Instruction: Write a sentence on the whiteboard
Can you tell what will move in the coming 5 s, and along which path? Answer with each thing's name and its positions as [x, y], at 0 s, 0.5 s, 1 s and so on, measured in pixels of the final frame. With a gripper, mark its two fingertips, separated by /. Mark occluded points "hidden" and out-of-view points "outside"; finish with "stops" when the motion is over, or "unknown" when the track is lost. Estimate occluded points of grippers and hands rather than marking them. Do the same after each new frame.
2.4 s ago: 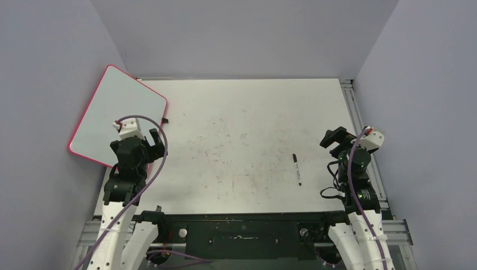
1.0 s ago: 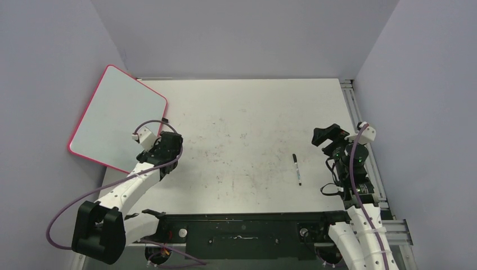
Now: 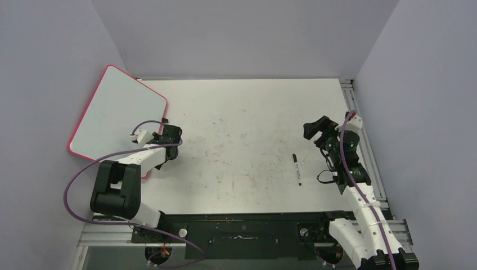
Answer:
red-framed whiteboard: [121, 124] [121, 124] [121, 124] [121, 124] [122, 127] [127, 131] [132, 134] [138, 135] [147, 132] [160, 129] [181, 125]
robot's left gripper: [153, 162]/[161, 149] [153, 158]/[158, 148] [154, 156]/[158, 149] [156, 153]/[158, 151] [156, 158]/[157, 155] [159, 163]/[161, 160] [165, 168]/[167, 166] [167, 169]/[170, 166] [174, 168]/[176, 166] [182, 167]/[185, 166] [196, 167]/[199, 166]

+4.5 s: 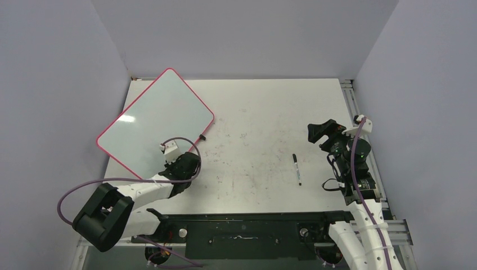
red-framed whiteboard: [158, 129] [180, 125] [195, 124] [203, 124] stops
white marker pen: [297, 169] [297, 169] [297, 169] [297, 169] [297, 169] [297, 169] [297, 169] [297, 169] [294, 169] [290, 169] [272, 179]
black marker cap: [294, 158] [294, 158] [294, 158] [294, 158] [294, 158] [294, 158] [294, 158] hidden hidden hidden [250, 176]
robot's left gripper: [182, 167]/[185, 166] [195, 167]/[198, 166] [205, 167]/[208, 166] [214, 169]/[217, 168] [216, 175]/[229, 174] [215, 174]/[234, 174] [211, 142]/[233, 146] [200, 132]/[222, 140] [199, 133]/[221, 143] [201, 134]/[222, 144] [214, 146]/[229, 166]
robot's right gripper: [310, 125]/[329, 132] [310, 125]/[329, 132] [310, 126]/[329, 134] [310, 127]/[329, 134] [307, 133]/[326, 140] [299, 144]/[318, 153] [284, 163]/[303, 168] [289, 169]/[302, 173] [293, 172]/[302, 174] [290, 170]/[293, 170] [269, 176]/[272, 175]

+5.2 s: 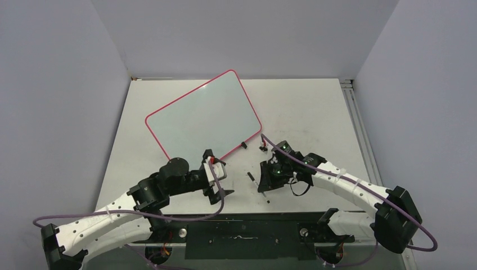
white marker pen: [259, 187] [252, 210] [253, 217] [251, 218] [251, 199] [250, 194] [250, 193] [252, 192] [261, 187] [279, 183] [285, 160]
black marker cap: [250, 176] [242, 203] hidden hidden hidden hidden hidden hidden [244, 186] hidden hidden
robot's left gripper: [226, 164]/[234, 190] [237, 188]/[237, 214] [238, 198]/[237, 216] [237, 212]/[236, 215] [235, 195]/[235, 198] [238, 201]/[238, 204] [237, 202]/[237, 205] [239, 201]/[239, 204] [241, 186]/[242, 189] [232, 188]/[233, 191] [239, 186]/[241, 188]
robot's right gripper: [259, 191]/[261, 190] [252, 212]/[254, 211] [252, 218]/[254, 217] [251, 220]/[253, 219] [248, 210]/[260, 199] [245, 199]/[254, 194] [244, 203]/[248, 201] [248, 201]/[249, 199] [263, 185]/[265, 183] [280, 185]/[282, 182] [281, 159]/[285, 158]

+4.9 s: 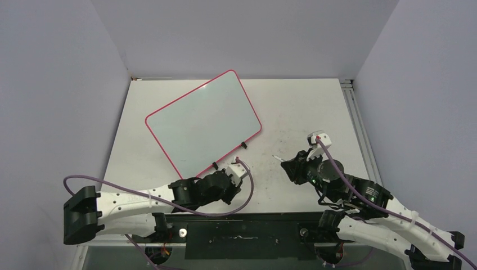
red-framed whiteboard: [205, 125] [205, 125] [205, 125] [205, 125] [205, 125] [205, 124] [205, 124] [205, 123] [205, 123] [207, 124] [219, 127]
white marker pen: [284, 162] [295, 149] [294, 145] [294, 145] [294, 145] [292, 146] [288, 146] [283, 147] stops
robot's left gripper: [238, 186]/[240, 188] [243, 189]/[245, 191] [242, 189]/[247, 192] [237, 182]/[252, 192] [221, 168]/[236, 170] [208, 169]/[221, 167] [209, 171]/[220, 169] [211, 168]/[218, 167] [209, 166]/[212, 166] [210, 170]/[213, 169] [222, 173]/[225, 173]
robot's right gripper: [282, 163]/[285, 162] [292, 148]/[295, 149] [292, 144]/[295, 144] [293, 145]/[296, 146] [294, 144]/[297, 145] [289, 145]/[292, 144] [284, 145]/[288, 145] [280, 147]/[283, 147] stops

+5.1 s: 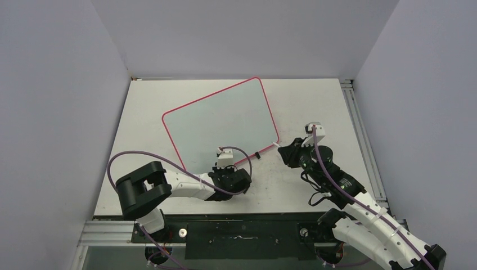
red-framed whiteboard: [222, 128] [228, 130] [230, 131] [230, 131] [230, 131] [230, 131] [230, 131] [230, 131] [232, 131] [236, 132] [237, 132]
white marker pen: [282, 149] [284, 149] [287, 147] [290, 143] [289, 140] [280, 139] [269, 140] [267, 141] [266, 143] [262, 147] [237, 152]
robot's left gripper: [225, 174]/[228, 174] [229, 181]/[238, 181] [228, 185]/[242, 187] [225, 172]/[242, 177] [196, 125]/[215, 129] [158, 113]/[173, 111] [169, 110]/[176, 109] [174, 110]/[178, 111] [184, 120]/[185, 120] [187, 129]/[187, 130] [188, 131]/[189, 132]
robot's right gripper: [280, 148]/[283, 148] [282, 148]/[285, 148] [284, 149]/[287, 149] [289, 144]/[292, 143] [288, 142]/[291, 142] [278, 141]/[281, 140] [270, 141]/[272, 140] [267, 143]/[270, 142] [269, 145]/[271, 144] [265, 148]/[267, 147] [234, 157]/[236, 155]

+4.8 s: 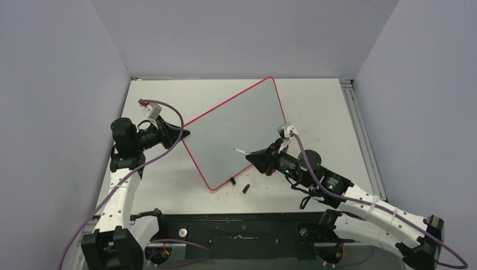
white marker pen: [245, 154] [224, 149] [210, 144] [206, 142] [204, 141] [206, 143] [208, 145] [207, 144] [205, 141] [204, 140] [207, 138]
robot's right gripper: [247, 155]/[249, 154] [222, 152]/[225, 150] [210, 146]/[213, 144] [205, 144]/[207, 141] [204, 143]/[206, 140] [208, 148]/[211, 146] [210, 152]/[213, 150] [205, 144]/[208, 141] [205, 142]/[207, 140] [203, 142]/[206, 140] [208, 136]/[211, 134]

